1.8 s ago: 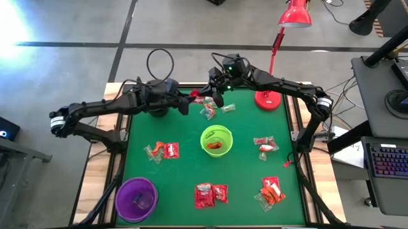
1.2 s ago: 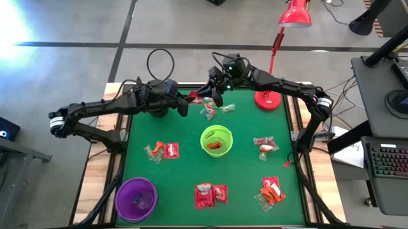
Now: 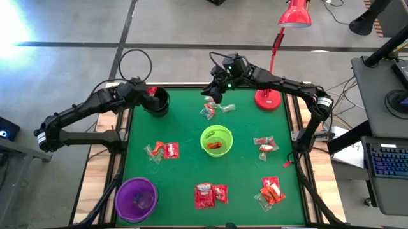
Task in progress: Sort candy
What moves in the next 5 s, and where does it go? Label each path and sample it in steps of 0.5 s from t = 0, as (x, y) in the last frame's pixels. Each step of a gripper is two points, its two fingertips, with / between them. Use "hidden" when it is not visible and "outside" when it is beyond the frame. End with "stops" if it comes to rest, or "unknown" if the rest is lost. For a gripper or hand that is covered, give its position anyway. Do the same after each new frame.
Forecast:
red candy packet: (150, 92) hidden hidden (158, 104) stops
robot's left gripper: (147, 94)/(148, 94) (147, 94)/(151, 95) (151, 97)/(155, 99) (158, 97)/(161, 100) (158, 92)/(160, 96) (157, 88)/(159, 91) stops
robot's right gripper: (201, 93)/(203, 90) (207, 92)/(208, 88) (226, 94)/(228, 90) (247, 111)/(251, 108) (251, 128)/(255, 124) (259, 137)/(261, 133) (257, 140)/(259, 136) (257, 142)/(258, 137) (262, 149)/(264, 144) stops

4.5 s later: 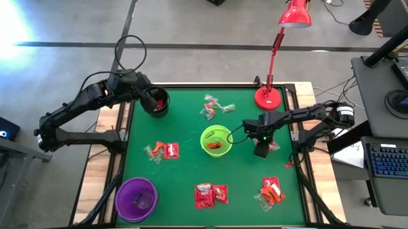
orange candy with white label: (266, 148) (267, 147) (256, 141) (238, 134) (221, 128) (213, 137) (210, 141) stops
robot's right gripper: (263, 149)/(264, 145) (263, 147)/(263, 147) (247, 133)/(248, 133) (227, 127)/(227, 127) (219, 129)/(220, 128) (214, 128)/(215, 125) (215, 117)/(217, 113) (224, 99)/(225, 95) (229, 102)/(229, 99) (229, 106)/(229, 103) (230, 110)/(230, 107)

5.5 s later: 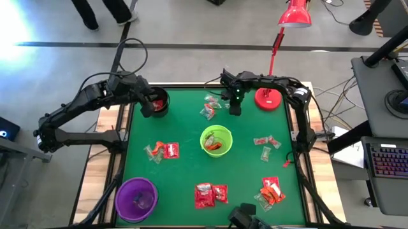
clear-wrapped candy: (229, 105) (230, 92) (218, 91) (209, 94) (202, 96) (200, 97) (199, 97) (199, 97) (192, 102) (168, 126) (149, 150)
robot's left gripper: (154, 92)/(156, 95) (155, 93)/(158, 97) (169, 103)/(170, 107) (175, 108)/(175, 113) (182, 100)/(181, 108) (194, 95)/(193, 103) (200, 95)/(199, 103) (199, 96)/(199, 98) (194, 101)/(194, 101) (167, 127)/(167, 127) (150, 152)/(150, 152)
robot's right gripper: (232, 106)/(232, 106) (232, 93)/(232, 93) (220, 93)/(220, 93) (210, 98)/(210, 98) (201, 99)/(201, 99) stops

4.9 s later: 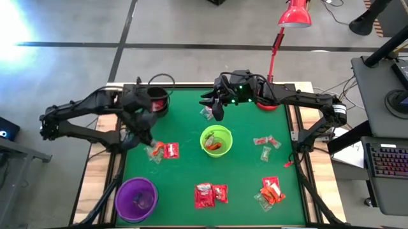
clear-wrapped candy: (152, 144) (136, 173) (134, 184) (136, 191) (141, 196) (145, 200) stops
robot's left gripper: (153, 146)/(153, 147) (137, 174)/(137, 174) (132, 187)/(131, 188) (133, 185)/(130, 189) (145, 147)/(145, 153) (149, 132)/(152, 136) (154, 138)/(157, 141) (154, 145)/(158, 148) stops
robot's right gripper: (199, 102)/(201, 97) (199, 102)/(201, 97) (199, 101)/(201, 97) (199, 102)/(201, 97) (199, 101)/(201, 96) (209, 95)/(211, 90) (212, 90)/(214, 86) (215, 90)/(217, 86) (215, 91)/(217, 86) (220, 96)/(222, 92) (220, 96)/(222, 92)

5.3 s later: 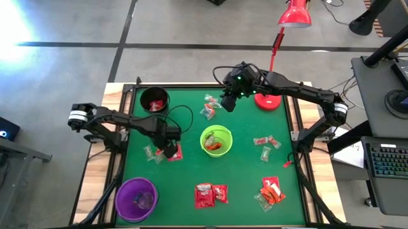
orange wrapped candy: (162, 149) (169, 142) (178, 132) (202, 121) (212, 127) (214, 136) (217, 140) (221, 143) stops
robot's left gripper: (162, 146)/(163, 146) (165, 143)/(165, 143) (177, 133)/(177, 133) (202, 121)/(202, 121) (211, 126)/(211, 126) (213, 133)/(213, 134) (208, 130)/(209, 133) (196, 126)/(196, 130) (179, 119)/(179, 123) (168, 120)/(168, 124) (166, 121)/(166, 124)
robot's right gripper: (220, 96)/(222, 92) (220, 96)/(223, 92) (220, 96)/(223, 91) (220, 96)/(223, 91) (235, 91)/(237, 87) (241, 89)/(244, 85) (249, 98)/(253, 94) (263, 113)/(267, 109) (264, 124)/(268, 120) (264, 133)/(268, 130) (274, 155)/(278, 152)

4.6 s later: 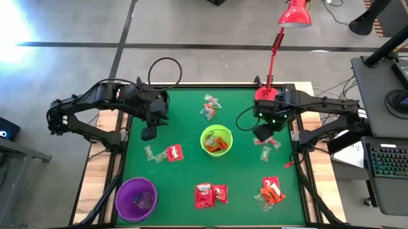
orange wrapped candy: (276, 193) (276, 193) hidden hidden hidden hidden (275, 195) (269, 184) (258, 164) (243, 132) (235, 116)
robot's left gripper: (168, 121)/(168, 124) (166, 121)/(166, 124) (165, 121)/(165, 124) (165, 121)/(165, 124) (164, 122)/(164, 125) (164, 122)/(164, 125) (163, 122)/(163, 125) (162, 122)/(161, 126) (163, 118)/(163, 121) (163, 109)/(163, 112) (160, 101)/(161, 104)
robot's right gripper: (266, 136)/(270, 133) (272, 161)/(276, 158) (273, 186)/(277, 183) (274, 193)/(278, 190) (275, 190)/(279, 187) (275, 192)/(278, 191) (276, 194)/(277, 194) (270, 188)/(271, 188) (258, 164)/(258, 164) (244, 130)/(244, 130) (234, 117)/(234, 117)

